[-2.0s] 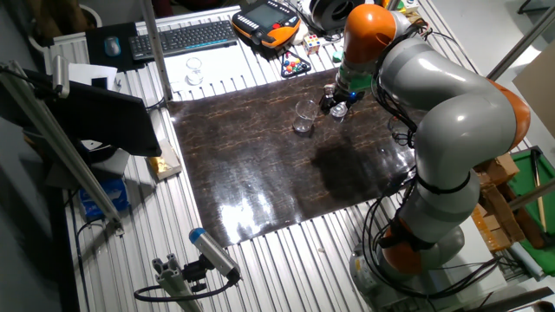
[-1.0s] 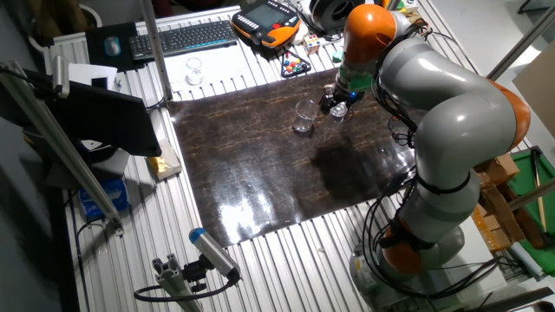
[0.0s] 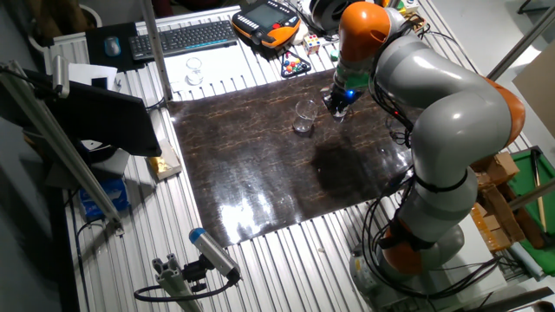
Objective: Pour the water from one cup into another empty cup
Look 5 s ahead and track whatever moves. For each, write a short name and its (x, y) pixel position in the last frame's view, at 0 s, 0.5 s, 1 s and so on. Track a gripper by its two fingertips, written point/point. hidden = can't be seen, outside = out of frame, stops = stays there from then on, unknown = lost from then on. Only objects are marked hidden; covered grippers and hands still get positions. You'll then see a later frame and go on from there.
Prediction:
gripper: (331, 112)/(337, 111) (333, 111)/(333, 111) (333, 110)/(333, 110) (332, 108)/(332, 108) (333, 103)/(333, 103) (332, 101)/(332, 101) (331, 102)/(331, 102) (331, 102)/(331, 102) (331, 102)/(331, 102) (330, 100)/(330, 100) (327, 96)/(327, 96)

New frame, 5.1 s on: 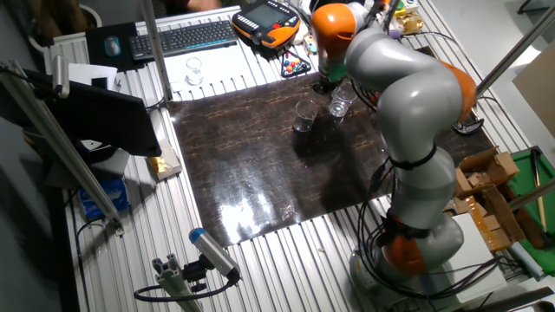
gripper: (327, 94)/(327, 94) (322, 92)/(322, 92) (322, 91)/(322, 91) (322, 90)/(322, 90) (318, 92)/(325, 87) (318, 91)/(325, 87) (318, 91)/(324, 87) (318, 91)/(324, 87) (319, 89)/(326, 85) (322, 87)/(328, 83) (324, 87)/(330, 82)

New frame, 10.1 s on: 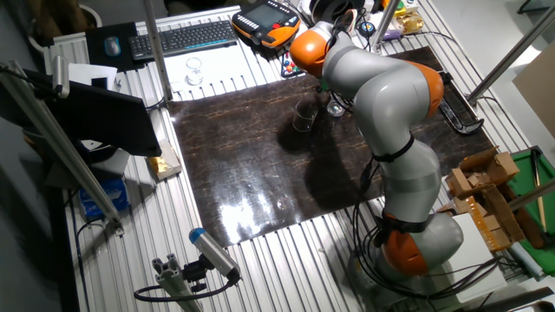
clear glass cup with water: (338, 101) (337, 100) (336, 99) (334, 99) (332, 99) (331, 100) (328, 100) (327, 100) hidden hidden hidden

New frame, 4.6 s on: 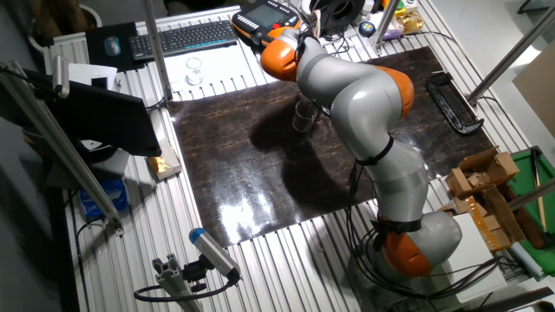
gripper: (329, 88)/(331, 85) (329, 88)/(331, 85) (329, 87)/(331, 84) (329, 87)/(331, 84) (329, 86)/(331, 83) (329, 86)/(331, 83) (329, 85)/(331, 82) (329, 84)/(331, 81) (328, 79)/(330, 76) (327, 74)/(329, 71) (324, 73)/(326, 70)

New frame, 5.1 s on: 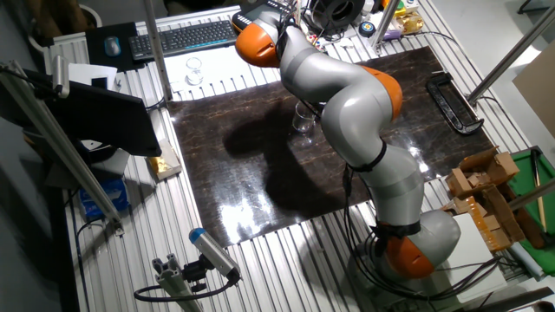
gripper: (324, 73)/(326, 70) (321, 73)/(323, 70) (319, 73)/(321, 70) (318, 73)/(320, 70) (318, 74)/(320, 70) (317, 74)/(320, 71) (317, 74)/(320, 71) (314, 71)/(317, 68) (308, 70)/(311, 66) (303, 70)/(305, 67) (298, 73)/(300, 70)

